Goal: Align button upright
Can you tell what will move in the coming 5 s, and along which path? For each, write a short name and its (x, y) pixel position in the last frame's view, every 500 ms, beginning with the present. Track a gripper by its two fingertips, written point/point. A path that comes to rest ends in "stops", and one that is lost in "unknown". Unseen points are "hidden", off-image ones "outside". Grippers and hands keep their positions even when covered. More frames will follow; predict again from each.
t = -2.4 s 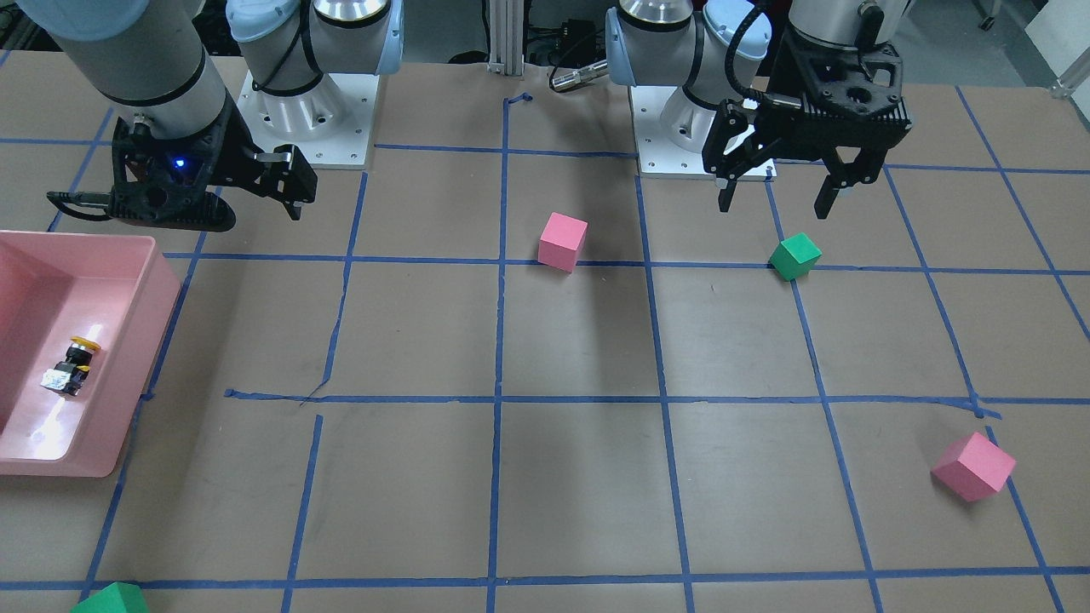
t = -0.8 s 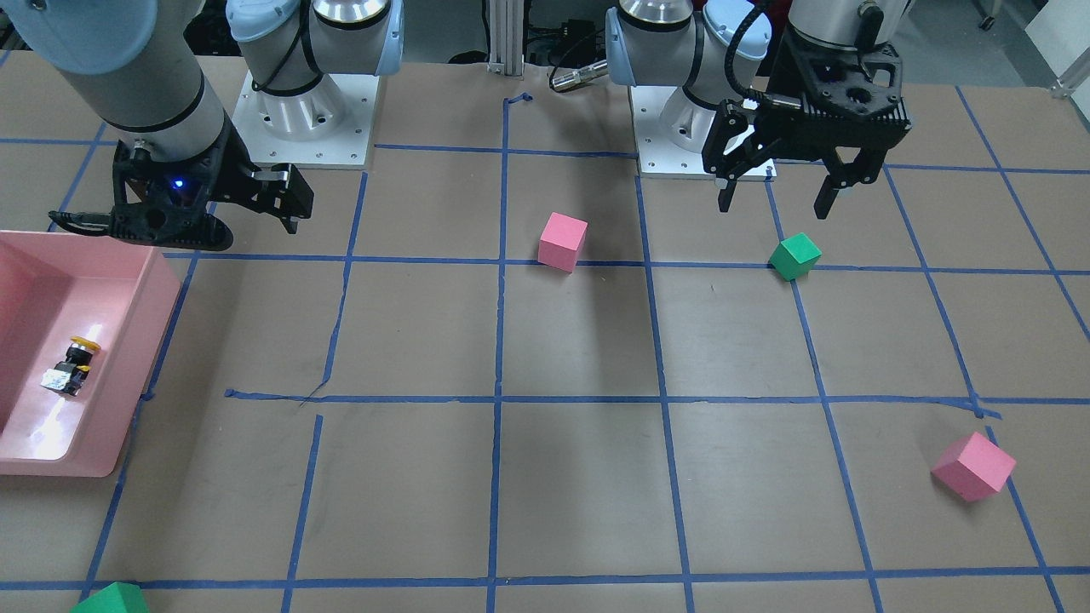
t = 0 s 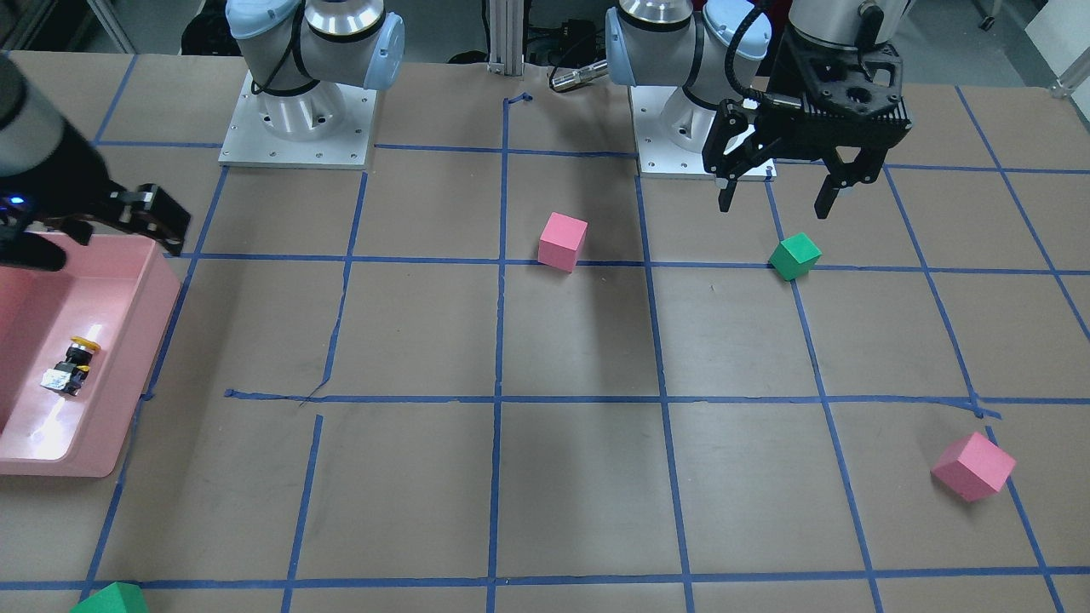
robot's right gripper: (181, 248)/(96, 238) (89, 251)/(6, 246) (53, 260)/outside (35, 271)/outside (41, 277)/outside (65, 320)/outside (58, 324)/outside (65, 332)/(2, 326) (69, 333)/(10, 326) (59, 332)/outside (79, 346)/(23, 331)

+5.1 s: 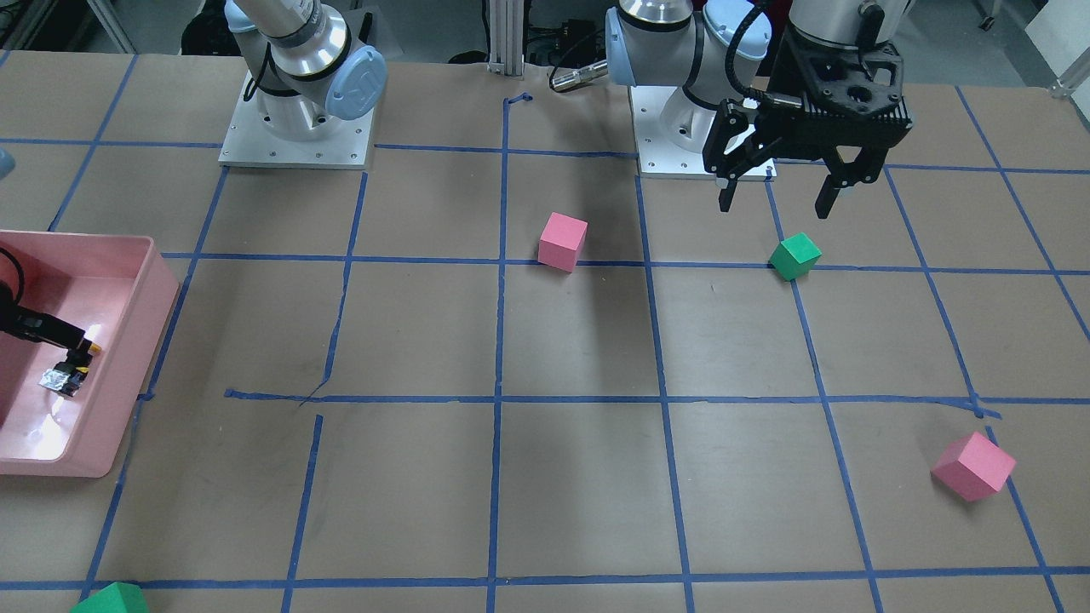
yellow-capped black push button: (70, 366) (70, 366) (63, 366) (41, 366) (23, 365) (7, 364) (218, 431) (381, 474) (441, 466) (502, 458) (514, 451)
robot's right gripper: (85, 348)/(30, 333) (106, 354)/(53, 343) (114, 355)/(65, 344) (87, 347)/(63, 341) (35, 324)/(8, 317) (52, 338)/(21, 331) (250, 412)/(217, 407) (418, 445)/(388, 442) (501, 442)/(472, 443) (521, 434)/(494, 435) (524, 426)/(496, 426)

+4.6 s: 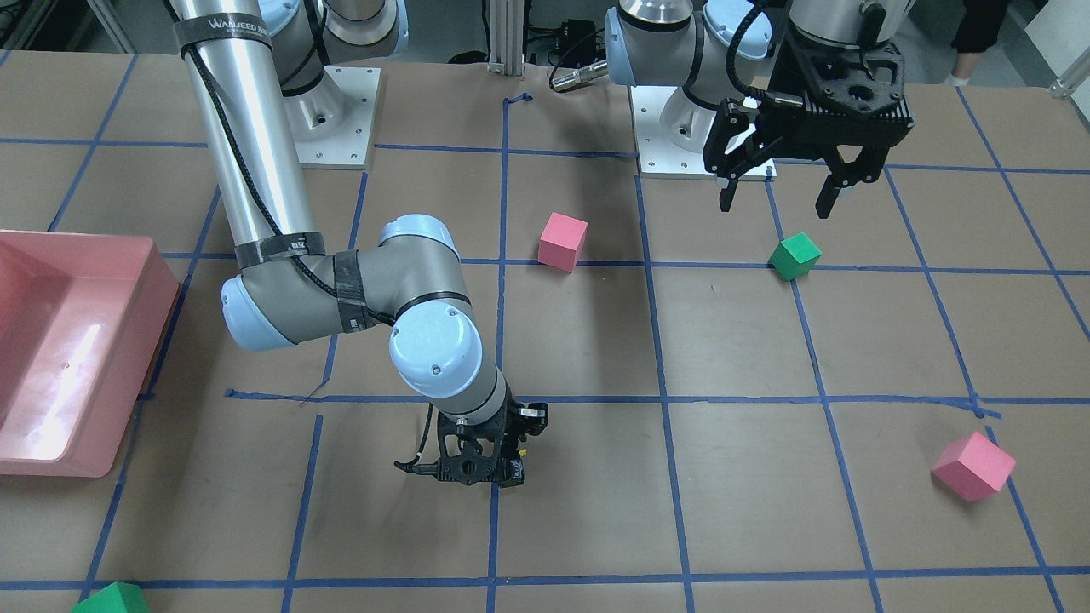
robot's left gripper: (819, 208)/(728, 208) (816, 215)/(726, 216) (808, 230)/(719, 231) (745, 233)/(667, 246) (644, 283)/(574, 294) (596, 338)/(532, 345) (572, 373)/(510, 378) (560, 403)/(504, 403) (554, 411)/(504, 410) (547, 413)/(511, 412) (543, 414)/(515, 414)
robot's right gripper: (521, 433)/(494, 433) (526, 425)/(496, 425) (539, 415)/(476, 413) (415, 382)/(342, 379) (290, 285)/(206, 281) (280, 261)/(195, 257) (288, 266)/(206, 262) (291, 266)/(211, 263) stops

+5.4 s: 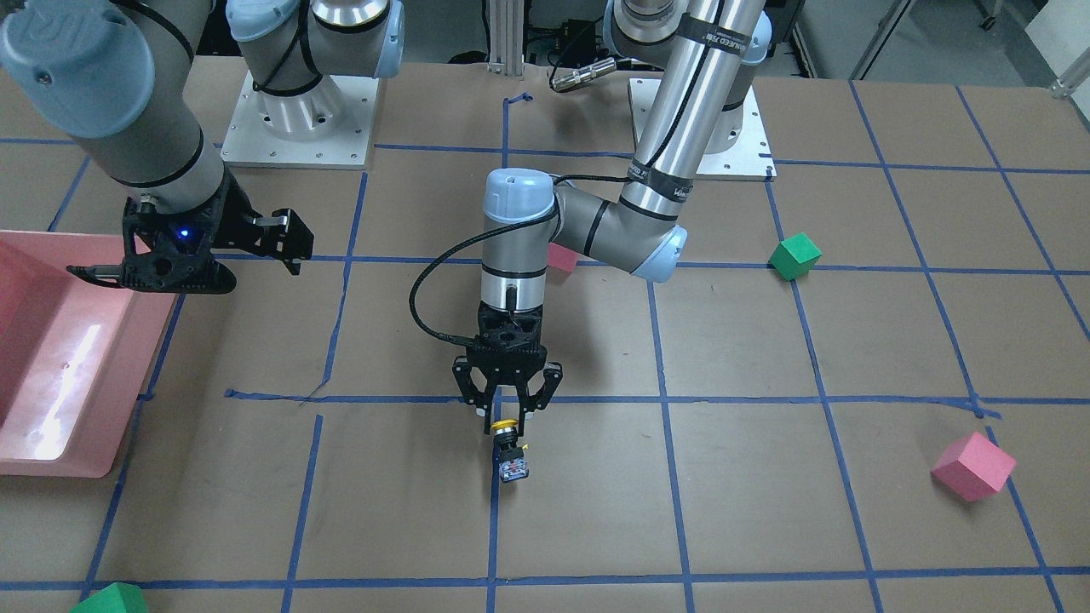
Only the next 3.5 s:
yellow-capped black push button: (509, 451) (500, 417) (491, 385) stops
robot's left gripper: (539, 417)/(512, 417) (519, 388)/(492, 392) (511, 350)/(488, 359) (510, 345)/(489, 357) (526, 342)/(482, 365) (572, 316)/(512, 340) (653, 226)/(578, 239) (768, 216)/(684, 224)
robot's right gripper: (296, 268)/(216, 266) (296, 266)/(218, 265) (296, 267)/(216, 267) (295, 267)/(216, 267) (294, 273)/(213, 273) (290, 276)/(207, 275) (277, 278)/(190, 276) (275, 253)/(183, 253)

